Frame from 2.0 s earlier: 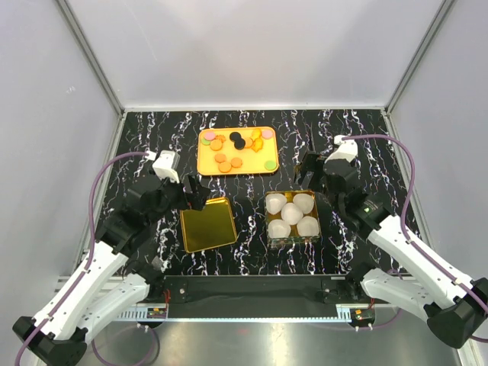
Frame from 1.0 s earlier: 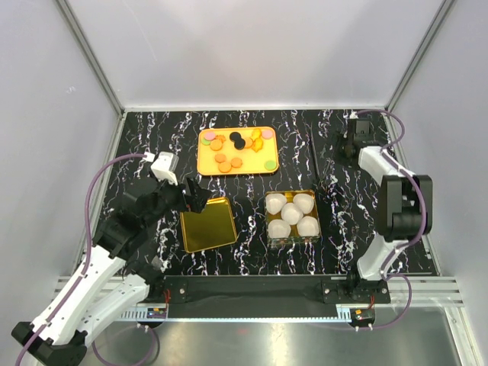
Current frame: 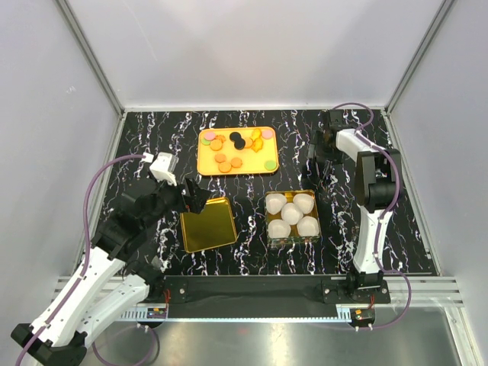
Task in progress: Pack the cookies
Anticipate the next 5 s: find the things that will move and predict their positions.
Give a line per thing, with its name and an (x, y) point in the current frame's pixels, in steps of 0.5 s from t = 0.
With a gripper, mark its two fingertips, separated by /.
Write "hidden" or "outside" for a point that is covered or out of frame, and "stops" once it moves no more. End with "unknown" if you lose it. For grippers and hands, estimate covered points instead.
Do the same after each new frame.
metal tongs: (316, 168) (317, 166) (318, 163) (326, 145) (316, 144) (283, 151) (262, 155) (252, 161) (248, 166) stops
right gripper: (313, 159)/(323, 161) (315, 156)/(325, 158) (319, 154)/(328, 155) (324, 149)/(333, 147) (315, 151)/(324, 147) (284, 160)/(293, 155) (262, 165)/(271, 159) (252, 169)/(261, 164) (248, 174)/(257, 168) stops

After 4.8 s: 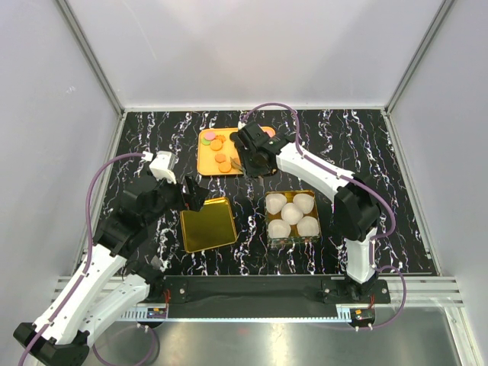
metal tongs: (248, 168) (248, 167) (248, 164) (257, 162) (272, 161) (289, 187) (295, 205) (292, 211) (292, 208) (292, 203) (276, 182)
round orange cookie: (236, 162) (237, 162) (240, 159) (247, 154) (260, 147) (274, 172) (279, 192) (276, 199) (275, 201) stops
right gripper: (248, 175)/(257, 170) (248, 175)/(256, 171) (249, 173)/(256, 169) (259, 173)/(267, 168) (277, 174)/(284, 168) (294, 198)/(301, 192) (300, 215)/(306, 208) (297, 219)/(303, 212) (296, 217)/(303, 209) (293, 211)/(302, 203) (278, 190)/(288, 182)

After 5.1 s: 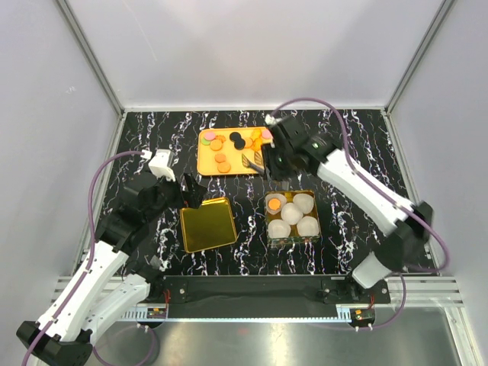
metal tongs: (265, 168) (259, 161) (254, 155) (251, 152) (249, 149) (249, 149) (248, 152) (245, 153) stops
right gripper: (268, 177)/(277, 169) (260, 168)/(269, 162) (253, 160)/(262, 155) (251, 157)/(259, 152) (250, 155)/(257, 149) (249, 154)/(257, 149) (249, 157)/(256, 152) (246, 159)/(253, 153) stops

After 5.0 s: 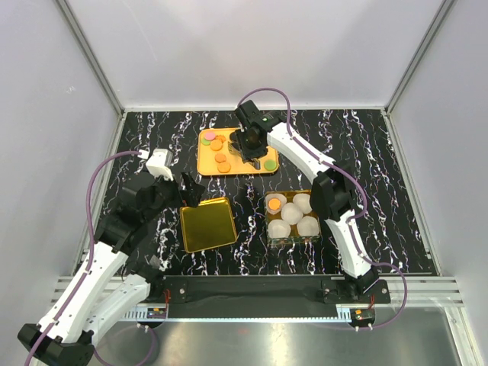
metal tongs: (243, 154) (245, 154) (249, 155) (256, 156) (264, 156) (281, 176) (299, 196) (313, 213) (310, 209) (286, 181) (250, 164)
round black cookie: (236, 147) (238, 149) (241, 150) (246, 149) (253, 146) (271, 166) (288, 186) (303, 203) stops
right gripper: (246, 160)/(252, 156) (247, 159)/(253, 155) (251, 161)/(257, 157) (258, 163)/(264, 158) (268, 165)/(274, 159) (285, 184)/(291, 179) (303, 204)/(309, 198) (317, 221)/(323, 215) (313, 217)/(320, 210) (289, 191)/(299, 183) (253, 172)/(261, 164)

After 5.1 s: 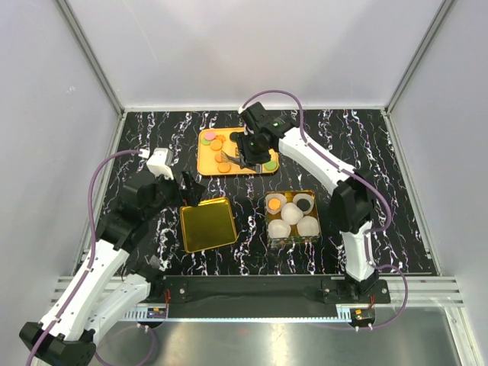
metal tongs: (241, 160) (234, 167) (232, 170) (232, 170) (233, 170) (239, 164) (246, 159) (261, 160) (293, 182) (314, 218) (308, 220)
round orange cookie: (224, 167) (224, 167) (224, 167) (224, 166) (225, 165) (231, 159) (238, 154) (251, 153) (279, 169) (299, 205) (293, 214)
right gripper: (243, 167)/(251, 159) (236, 171)/(243, 165) (233, 174)/(241, 168) (234, 175)/(240, 169) (235, 175)/(241, 169) (241, 169)/(247, 165) (248, 164)/(254, 160) (265, 169)/(272, 164) (299, 194)/(306, 188) (320, 228)/(326, 222) (312, 230)/(320, 222)

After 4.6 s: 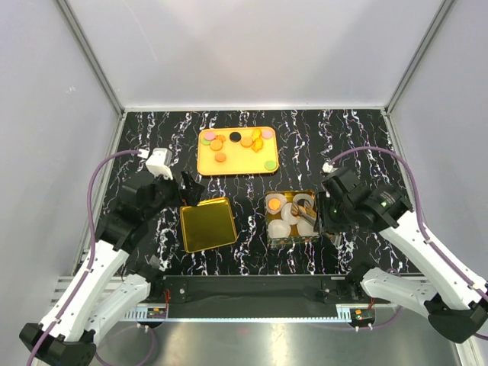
metal tongs: (313, 221) (308, 219) (305, 212) (285, 178) (258, 154) (237, 151) (229, 157) (229, 161) stops
round orange cookie: (299, 209) (293, 215) stops
right gripper: (319, 231)/(325, 224) (311, 230)/(319, 222) (308, 223)/(317, 214) (288, 186)/(296, 178) (260, 160)/(268, 153) (239, 157)/(246, 150) (231, 163)/(238, 155) (230, 167)/(238, 160) stops

